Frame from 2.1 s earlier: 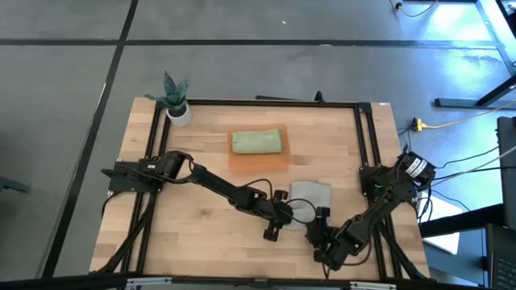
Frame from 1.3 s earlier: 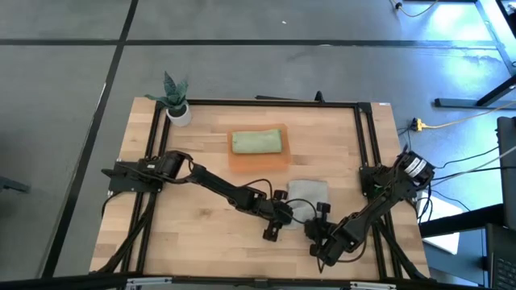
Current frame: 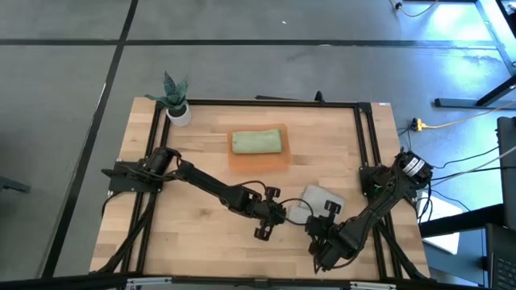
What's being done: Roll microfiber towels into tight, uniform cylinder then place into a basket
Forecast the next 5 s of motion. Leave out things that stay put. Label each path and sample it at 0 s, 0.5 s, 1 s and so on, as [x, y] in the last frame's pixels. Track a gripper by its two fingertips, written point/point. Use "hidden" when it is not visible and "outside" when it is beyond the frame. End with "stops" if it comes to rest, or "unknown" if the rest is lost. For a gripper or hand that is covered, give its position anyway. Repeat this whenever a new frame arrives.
grey microfiber towel: [316, 212] [323, 209] [324, 209] [324, 209] [324, 209] [325, 209] [323, 212] [313, 221] [309, 221] [312, 217] [315, 213]
robot's left gripper: [280, 215]/[279, 219] [282, 214]/[281, 218] [296, 213]/[294, 217] [297, 211]/[296, 216] [300, 212]/[299, 217] [300, 209]/[299, 214] [297, 213]/[297, 213] [284, 228]/[284, 228] [283, 229]/[283, 229] [292, 219]/[292, 219] [296, 214]/[296, 214]
robot's right gripper: [314, 222]/[314, 222] [318, 219]/[319, 218] [318, 219]/[318, 219] [318, 220]/[318, 219] [318, 220]/[318, 220] [318, 221]/[318, 220] [317, 220]/[317, 220] [306, 236]/[306, 236] [308, 234]/[308, 234] [315, 221]/[315, 221] [318, 219]/[318, 218]

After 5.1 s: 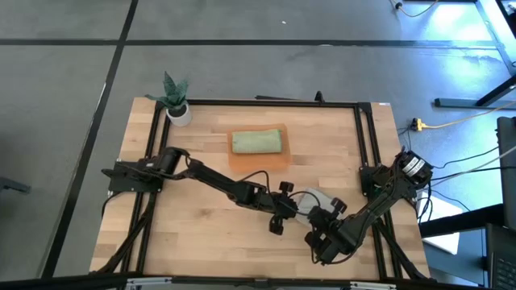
grey microfiber towel: [316, 212] [318, 210] [320, 209] [320, 209] [318, 210] [305, 213] [289, 217] stops
robot's left gripper: [297, 213]/[297, 213] [300, 207]/[300, 207] [302, 207]/[302, 207] [303, 203]/[303, 207] [292, 194]/[292, 198] [274, 199]/[274, 203] [259, 209]/[259, 213] stops
robot's right gripper: [319, 218]/[319, 218] [321, 213]/[321, 212] [321, 214]/[321, 214] [321, 215]/[321, 214] [319, 214]/[319, 214] [304, 215]/[304, 214] [290, 219]/[290, 218] [290, 221]/[289, 215] [289, 223]/[288, 214] [297, 236]/[295, 228] [299, 229]/[298, 221]

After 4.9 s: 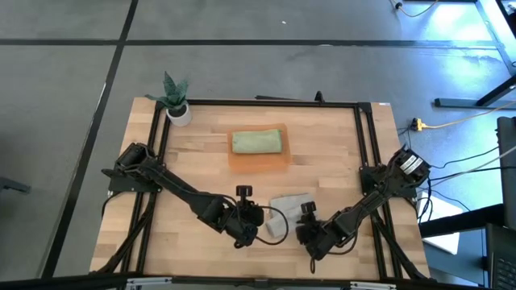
grey microfiber towel: [291, 215] [292, 216] [292, 217] [291, 218] [289, 218] [287, 218] [281, 213] [275, 201] [280, 203] [284, 204] [288, 215]
robot's left gripper: [259, 210]/[259, 214] [259, 210]/[259, 214] [261, 206]/[261, 210] [262, 205]/[262, 209] [260, 210]/[260, 214] [262, 209]/[261, 212] [271, 212]/[269, 215] [270, 212]/[268, 215] [264, 211]/[262, 214] [260, 192]/[259, 195] [264, 207]/[263, 211]
robot's right gripper: [300, 231]/[298, 223] [299, 224]/[299, 220] [299, 226]/[299, 225] [303, 236]/[303, 235] [302, 228]/[302, 227] [297, 220]/[297, 219] [293, 209]/[292, 208] [285, 192]/[285, 190] [284, 189]/[284, 188] [291, 204]/[290, 204] [296, 222]/[296, 221]

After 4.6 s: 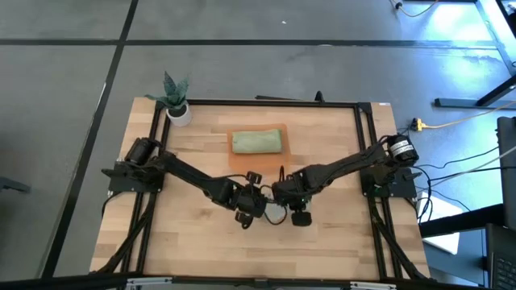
grey microfiber towel: [285, 205] [289, 218] [293, 231] [294, 234] [294, 230] [293, 226] [293, 224] stops
robot's left gripper: [260, 193]/[259, 196] [264, 211]/[262, 214] [276, 220]/[274, 223] [285, 222]/[283, 226] [284, 227]/[282, 230] [284, 225]/[282, 228] [275, 215]/[273, 218] [268, 215]/[267, 218] [280, 226]/[278, 229] [276, 226]/[274, 229] [275, 223]/[273, 226]
robot's right gripper: [292, 209]/[292, 208] [299, 226]/[298, 225] [305, 238]/[305, 237] [303, 235]/[303, 234] [297, 226]/[297, 225] [294, 218]/[294, 217] [295, 218]/[294, 217] [294, 217]/[293, 216] [293, 217]/[293, 216] [292, 216]/[292, 215] [293, 220]/[290, 210]

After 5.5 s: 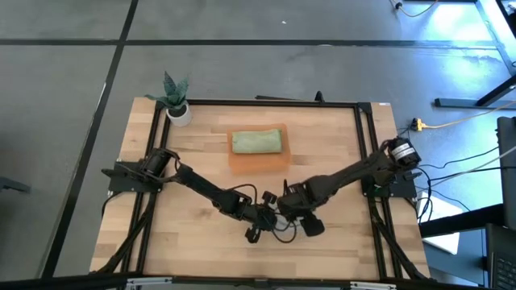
robot's right gripper: [303, 222]/[297, 211] [303, 224]/[298, 213] [314, 221]/[309, 210] [316, 212]/[312, 200] [316, 218]/[312, 205] [316, 219]/[312, 206] [313, 222]/[309, 209] [310, 225]/[307, 211] [309, 227]/[305, 204] [307, 221]/[302, 200] [302, 221]/[297, 199]

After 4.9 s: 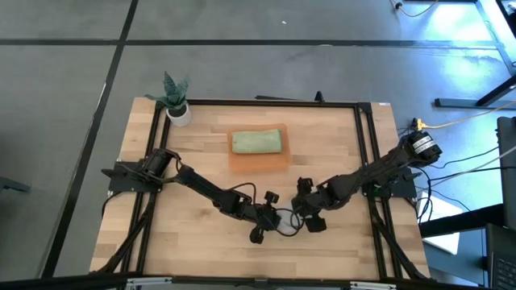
grey microfiber towel: [290, 217] [289, 218] [288, 219] [287, 219] [287, 219] [286, 220] [286, 220] [284, 220] [281, 218] [270, 189] [258, 160]
robot's left gripper: [280, 219]/[279, 223] [280, 219]/[279, 223] [280, 219]/[279, 223] [280, 219]/[279, 222] [280, 219]/[279, 222] [280, 219]/[279, 223] [280, 219]/[279, 223] [281, 219]/[279, 223] [269, 211]/[268, 215] [244, 208]/[243, 212] [228, 210]/[228, 215]
robot's right gripper: [302, 220]/[297, 199] [303, 224]/[297, 204] [301, 222]/[296, 202] [300, 220]/[296, 200] [299, 219]/[296, 203] [296, 216]/[295, 209] [296, 216]/[295, 211] [294, 217]/[293, 213] [292, 218]/[291, 214] [275, 198]/[275, 193] [258, 150]/[258, 146]

